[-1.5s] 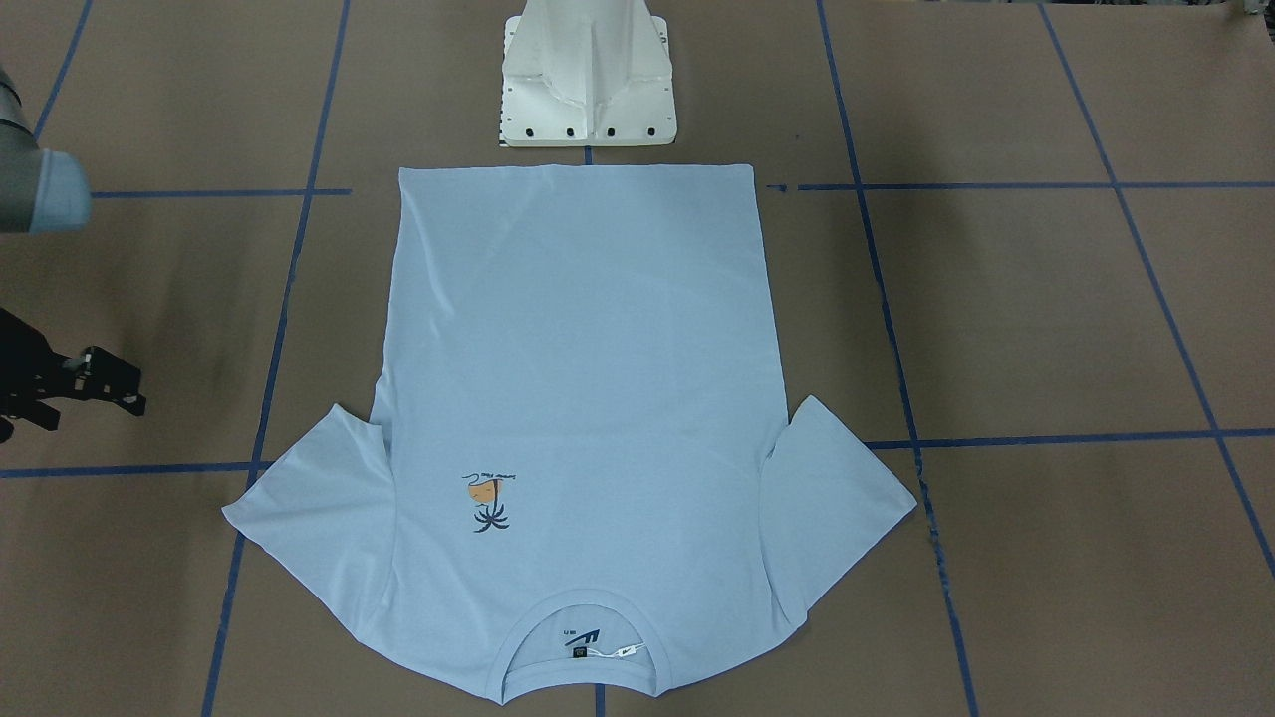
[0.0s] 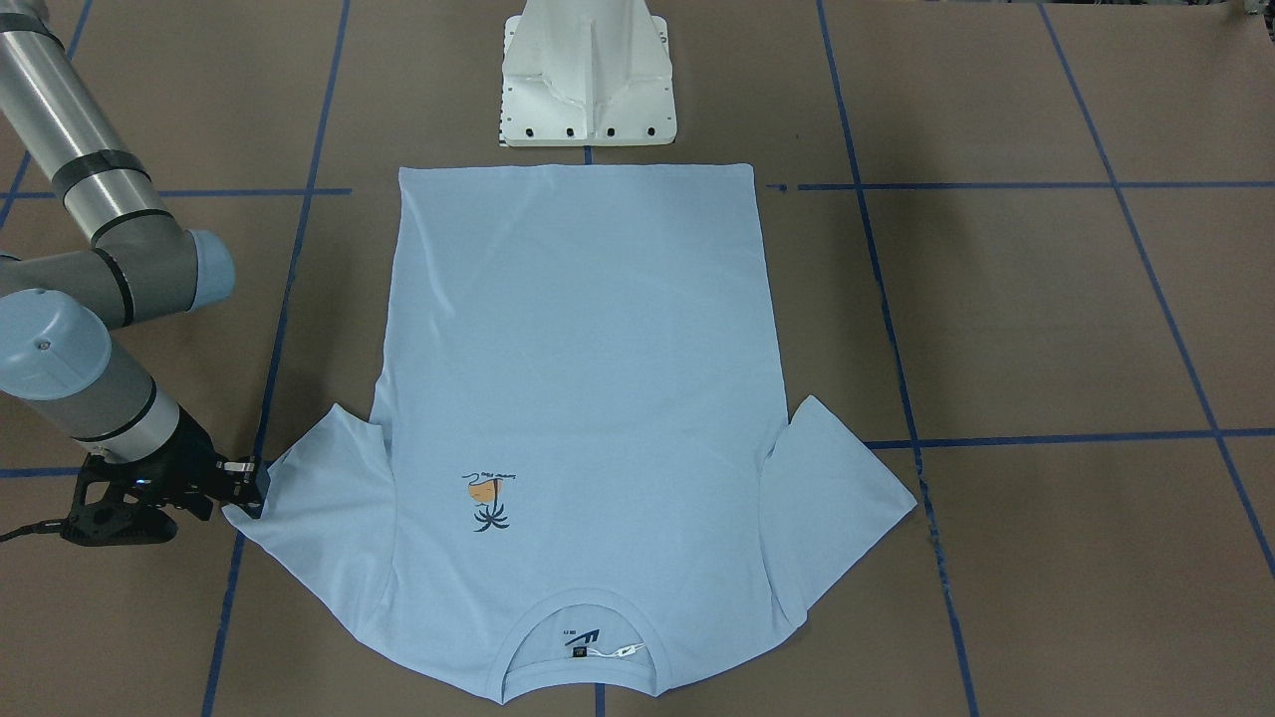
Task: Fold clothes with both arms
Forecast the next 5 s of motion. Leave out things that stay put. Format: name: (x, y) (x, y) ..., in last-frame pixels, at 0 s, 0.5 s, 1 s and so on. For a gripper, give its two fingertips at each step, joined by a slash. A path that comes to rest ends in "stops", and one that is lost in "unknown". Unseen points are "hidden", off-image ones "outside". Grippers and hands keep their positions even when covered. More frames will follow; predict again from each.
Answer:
robot's left gripper: outside outside outside outside (1251, 330)/(1177, 310) (1063, 429)/(997, 424) (957, 479)/(895, 486) (925, 490)/(874, 497) (898, 506)/(886, 507) (831, 512)/(829, 512) (697, 491)/(695, 492)
robot's right gripper: (262, 511)/(205, 514) (237, 515)/(236, 515) (388, 509)/(388, 509) (517, 515)/(516, 515) (593, 476)/(543, 479) (569, 407)/(495, 419) (534, 361)/(462, 378) (528, 360)/(456, 375) (526, 361)/(454, 376) (521, 364)/(450, 378) (517, 367)/(446, 380)

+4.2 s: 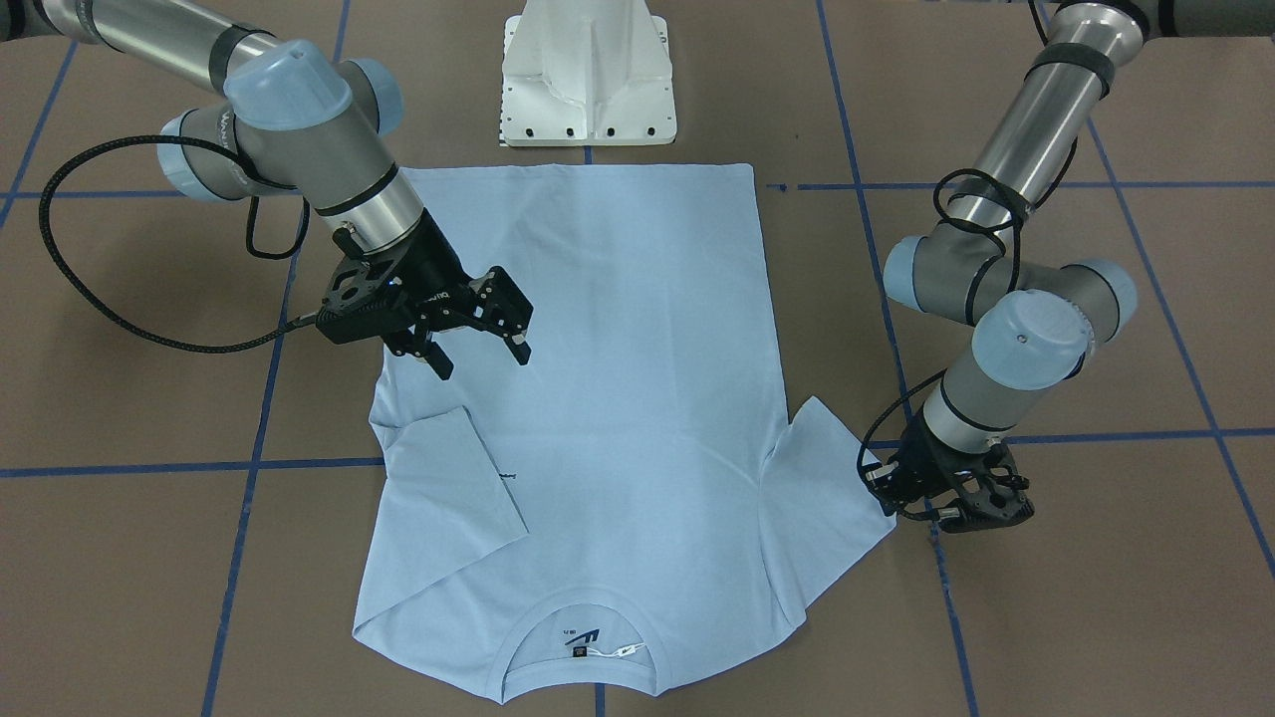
robot's left gripper: (886, 509)/(884, 509) (777, 502)/(776, 502) (688, 492)/(681, 493) (699, 429)/(646, 432) (719, 376)/(664, 375) (726, 376)/(672, 375) (728, 376)/(674, 375) (727, 374)/(672, 374) (727, 373)/(673, 373) (728, 348)/(674, 347) (746, 238)/(698, 242)
robot's right gripper: (524, 362)/(453, 376) (520, 365)/(449, 378) (513, 366)/(442, 378) (504, 295)/(443, 299) (489, 212)/(436, 201) (456, 181)/(412, 165) (437, 184)/(396, 167) (427, 181)/(398, 169) (417, 178)/(403, 172) (415, 171)/(414, 170) (420, 167)/(419, 167)

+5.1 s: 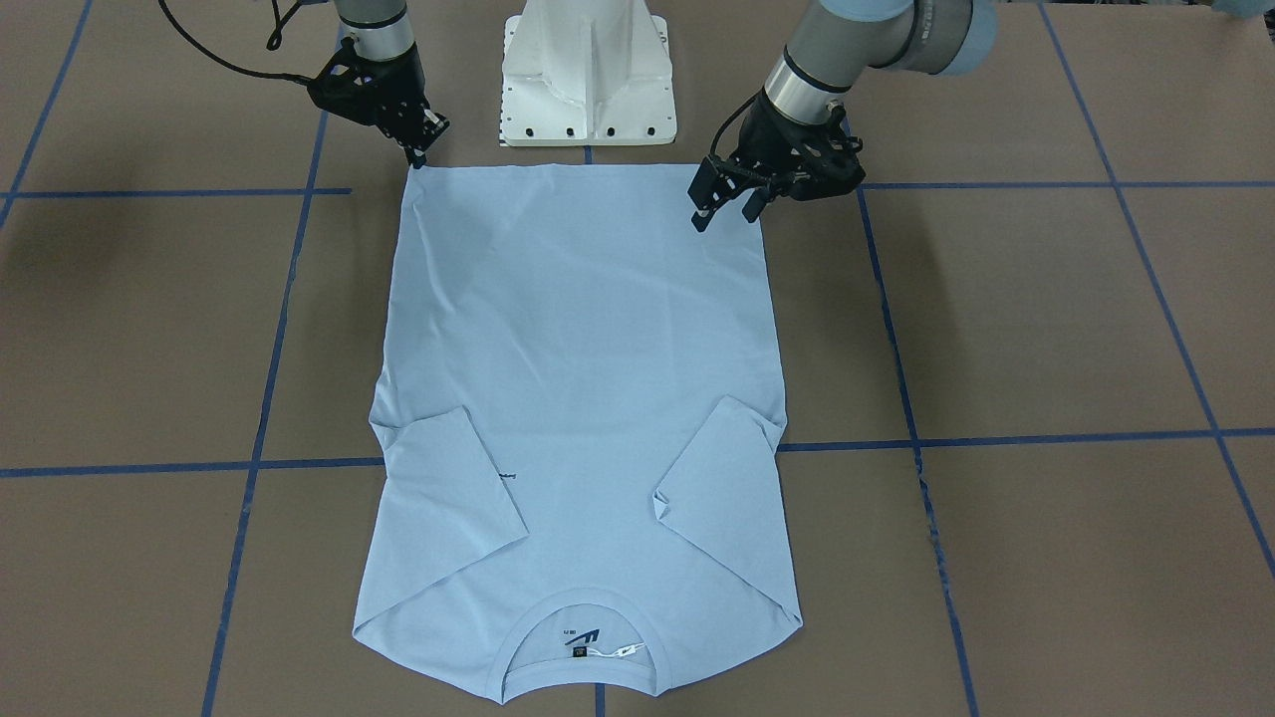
light blue T-shirt: (580, 426) (580, 426) (580, 426) (580, 426) (580, 426) (580, 426) (580, 406) (584, 432) (589, 463) (592, 486) (594, 492)
robot's left gripper: (744, 220)/(698, 227) (755, 186)/(720, 201) (754, 174)/(721, 190) (752, 165)/(721, 181) (750, 167)/(726, 180) (734, 169)/(734, 169) (719, 106)/(719, 106) (746, 155)/(746, 155) (791, 312)/(790, 312) (802, 441)/(802, 441) (817, 503)/(817, 503)
robot's right gripper: (420, 168)/(419, 168) (419, 169)/(418, 169) (419, 169)/(419, 168) (420, 167)/(419, 167) (420, 168)/(419, 167) (420, 165)/(419, 165) (398, 125)/(397, 124) (403, 199)/(402, 199) (373, 398)/(372, 397) (365, 526)/(364, 526) (380, 569)/(379, 569)

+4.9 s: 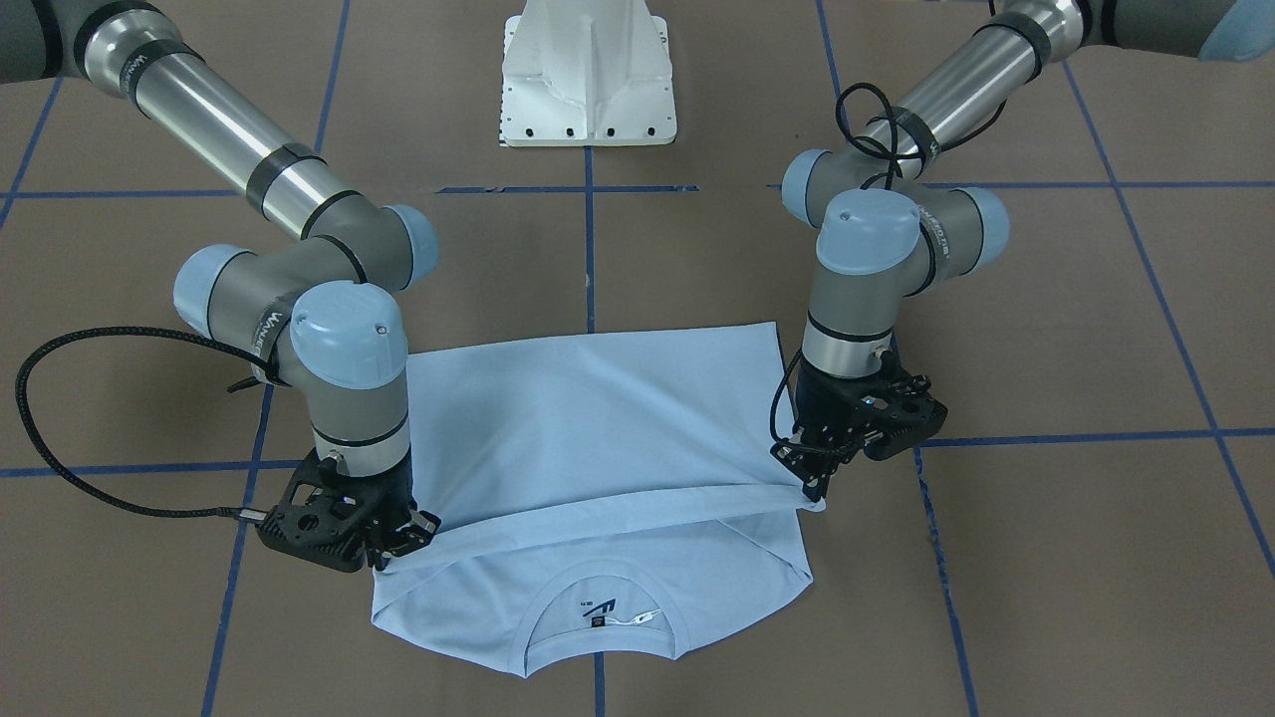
light blue T-shirt: (594, 492) (594, 494) (594, 494) (594, 494) (594, 494) (594, 494) (561, 460) (517, 414) (473, 367) (453, 327) (446, 289)
robot's left gripper: (812, 494)/(811, 494) (823, 513)/(821, 514) (828, 512)/(814, 519) (813, 500)/(795, 506) (805, 481)/(787, 486) (806, 481)/(787, 487) (807, 481)/(787, 487) (806, 480)/(787, 486) (797, 473)/(778, 478) (761, 410)/(737, 414) (704, 315)/(678, 320)
robot's right gripper: (380, 563)/(379, 562) (374, 576)/(373, 576) (375, 576)/(365, 573) (390, 544)/(356, 534) (407, 414)/(365, 398) (398, 386)/(358, 370) (387, 379)/(367, 371) (372, 358)/(371, 358) (332, 220)/(330, 219) (373, 73)/(366, 72) (397, 99)/(352, 95)

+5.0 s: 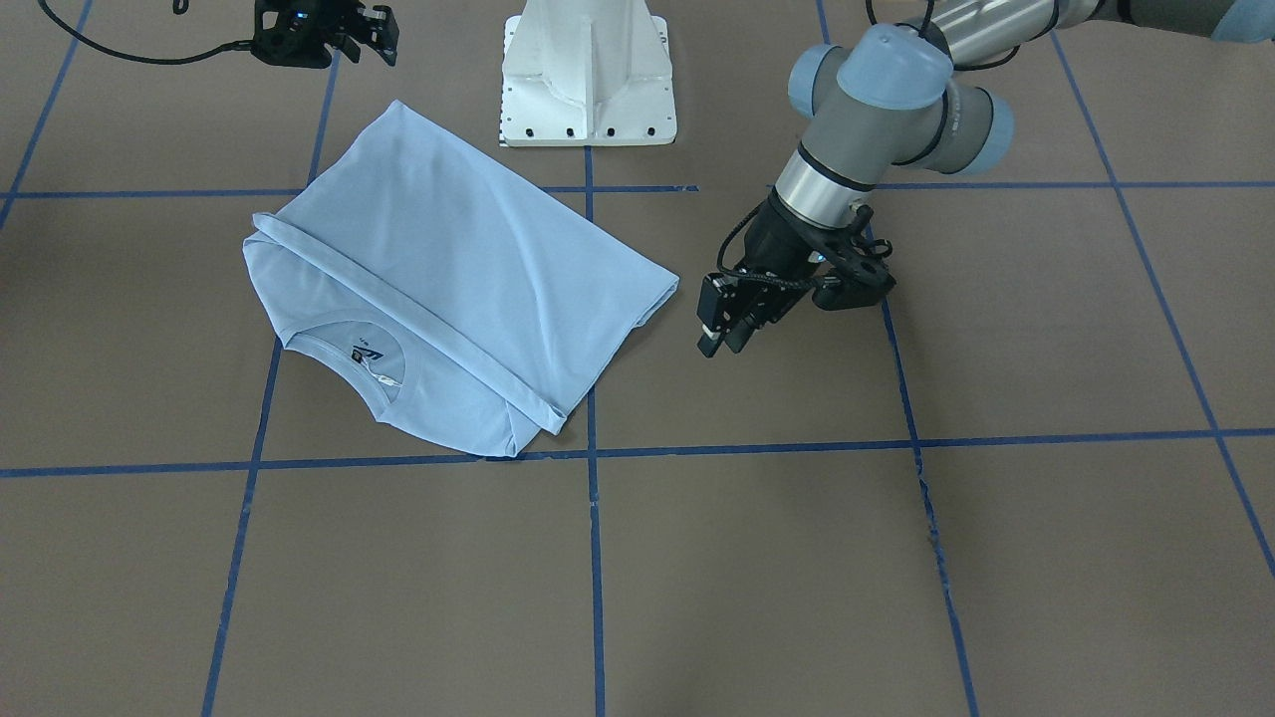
light blue T-shirt: (446, 289) (446, 289) (467, 297) (500, 311) (536, 331) (588, 404) (632, 464) stops
robot's left gripper: (705, 316)/(679, 321) (682, 280)/(652, 290) (680, 281)/(654, 291) (679, 286)/(678, 286) (750, 369)/(749, 370) (790, 558)/(789, 558) (803, 579)/(788, 585) (823, 437)/(796, 440) stops
robot's right gripper: (398, 97)/(353, 93) (367, 260)/(315, 246) (358, 297)/(305, 282) (357, 300)/(303, 284) (366, 299)/(312, 285) (395, 293)/(340, 282) (465, 294)/(406, 289) (553, 312)/(487, 313) (579, 299)/(512, 312) (571, 294)/(511, 312) (537, 306)/(479, 325)

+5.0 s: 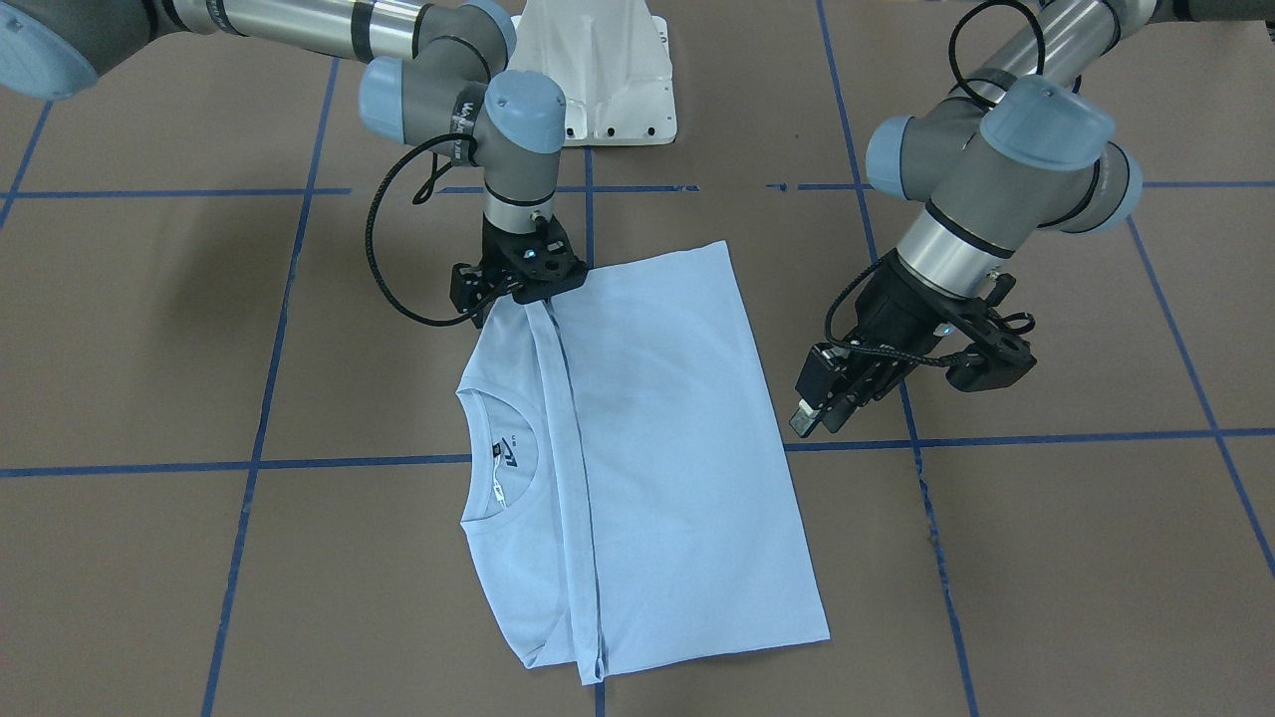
light blue T-shirt: (632, 466) (621, 464) (620, 464) (620, 464) (620, 464) (620, 464) (616, 457) (596, 418) (577, 378) stops
robot's left gripper: (825, 428)/(797, 432) (825, 427)/(797, 431) (825, 426)/(795, 430) (823, 425)/(793, 430) (824, 426)/(794, 430) (823, 425)/(793, 430) (823, 425)/(793, 429) (776, 365)/(749, 371) (722, 254)/(691, 265) (690, 187)/(662, 201) (692, 176)/(666, 191)
robot's right gripper: (539, 306)/(481, 325) (430, 305)/(368, 327) (413, 305)/(346, 324) (495, 301)/(428, 297) (503, 311)/(450, 297) (488, 312)/(462, 305) (479, 306)/(476, 305) (477, 253)/(474, 252) (490, 200)/(487, 200) stops

